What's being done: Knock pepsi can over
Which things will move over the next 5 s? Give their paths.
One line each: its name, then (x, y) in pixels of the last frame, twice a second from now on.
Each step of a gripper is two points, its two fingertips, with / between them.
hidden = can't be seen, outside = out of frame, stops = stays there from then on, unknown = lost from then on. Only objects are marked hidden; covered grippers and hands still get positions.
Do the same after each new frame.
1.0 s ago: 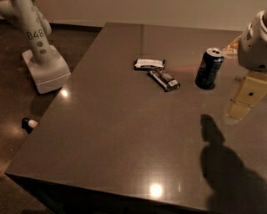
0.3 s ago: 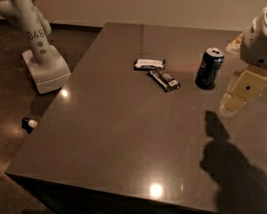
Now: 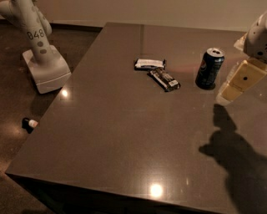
blue pepsi can: (209, 69) (209, 69) (209, 69) (209, 69) (209, 69) (209, 69) (207, 67) (207, 67) (208, 74) (203, 90) (199, 102)
robot gripper: (221, 102)/(235, 45) (211, 87)/(235, 45) (202, 73)/(229, 49) (198, 67)/(221, 49) (195, 66)/(218, 50) (196, 66)/(213, 53) (198, 64)/(207, 54) (197, 65)/(205, 56) (197, 73)/(203, 62) (191, 92)/(197, 79) (188, 105)/(192, 91)

